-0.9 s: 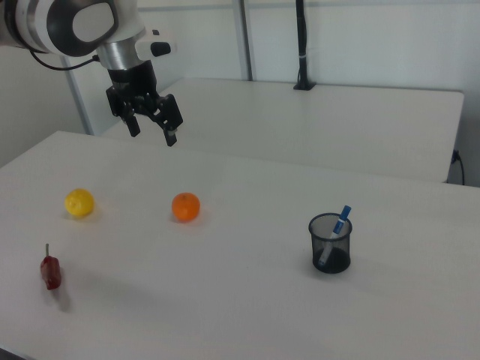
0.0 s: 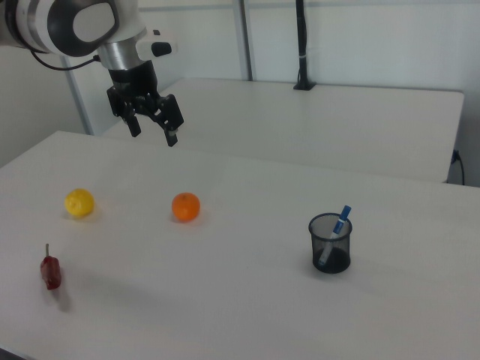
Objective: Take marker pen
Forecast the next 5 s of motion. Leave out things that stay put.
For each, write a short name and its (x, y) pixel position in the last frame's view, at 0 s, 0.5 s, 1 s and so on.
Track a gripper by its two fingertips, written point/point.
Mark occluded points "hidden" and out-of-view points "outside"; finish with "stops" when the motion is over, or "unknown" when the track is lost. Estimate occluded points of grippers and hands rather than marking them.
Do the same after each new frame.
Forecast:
blue and white marker pen: (335, 236) (335, 236) (335, 236) (335, 236) (335, 236) (335, 236) (338, 227) (341, 212) (283, 185) (225, 157) (192, 188)
gripper: (173, 145)/(140, 137) (191, 141)/(158, 132) (249, 142)/(217, 135) (301, 165)/(273, 157) (342, 194)/(318, 184) (354, 211)/(333, 202) (353, 215)/(347, 213) (358, 194)/(352, 192) (345, 137)/(339, 135) (251, 132)/(246, 130) (176, 167)/(171, 165)

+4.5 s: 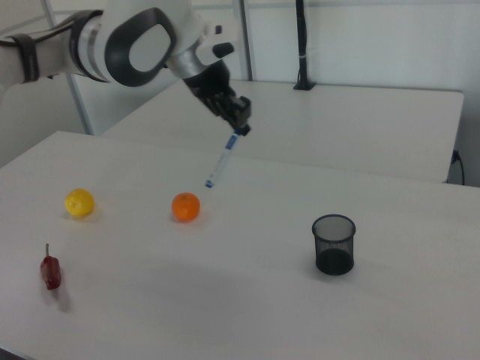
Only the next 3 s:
blue and white marker pen: (224, 157) (191, 188) (158, 220) (141, 240) (145, 246) (149, 252) (149, 252)
gripper: (250, 132)/(244, 130) (176, 167)/(170, 165) (157, 206)/(151, 204) (161, 227)/(155, 225) (169, 229)/(150, 223) (165, 203)/(135, 196) (131, 157)/(98, 149)

